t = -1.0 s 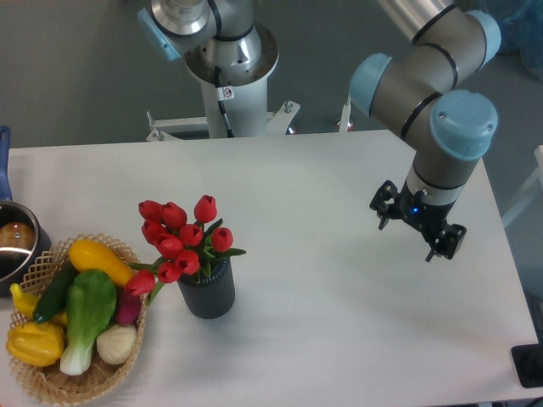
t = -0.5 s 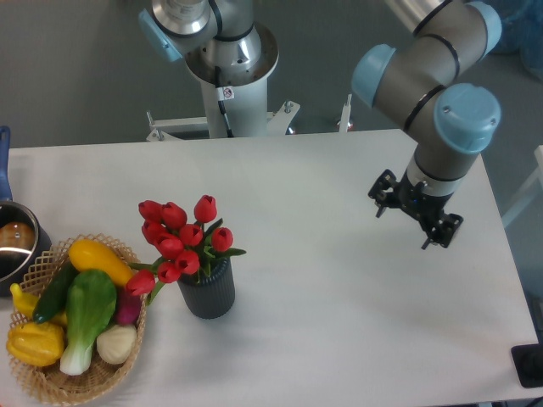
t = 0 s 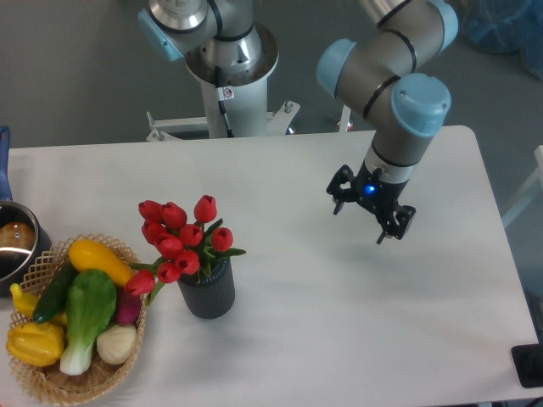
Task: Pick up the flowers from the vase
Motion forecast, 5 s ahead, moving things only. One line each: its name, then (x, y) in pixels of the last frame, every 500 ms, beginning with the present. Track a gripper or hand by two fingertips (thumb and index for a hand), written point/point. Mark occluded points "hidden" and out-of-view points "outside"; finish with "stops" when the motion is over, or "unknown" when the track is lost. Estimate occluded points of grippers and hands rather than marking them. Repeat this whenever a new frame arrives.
red tulip bouquet: (184, 248) (184, 248) (184, 248) (184, 248) (184, 248) (184, 248) (184, 248) (180, 252) (177, 260) (182, 257) (186, 244)
gripper: (373, 240)/(334, 214) (341, 240)/(301, 211) (296, 238)/(256, 206) (286, 236)/(247, 203) (275, 234)/(235, 200) (241, 252)/(204, 214) (234, 271)/(198, 230) (212, 269)/(192, 245) (201, 258)/(201, 258) (206, 251)/(206, 251) (209, 238)/(209, 238)

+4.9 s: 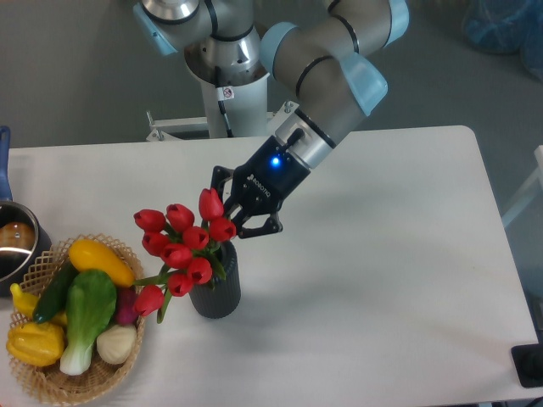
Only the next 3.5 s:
red tulip bouquet: (185, 249) (189, 226) (207, 200) (238, 163) (302, 136) (338, 184) (365, 237) (381, 272)
dark ribbed vase: (211, 275) (210, 275) (210, 275) (210, 275) (210, 275) (210, 275) (208, 254) (192, 242)
human hand: outside outside outside outside outside (225, 320)/(169, 282) (229, 297)/(172, 258) (222, 272)/(166, 251)
gripper: (208, 243)/(208, 243) (208, 218)/(208, 218) (224, 198)/(224, 198) (248, 168)/(248, 168) (314, 137)/(314, 137) (359, 175)/(359, 175) (375, 219)/(375, 219) (396, 243)/(396, 243)

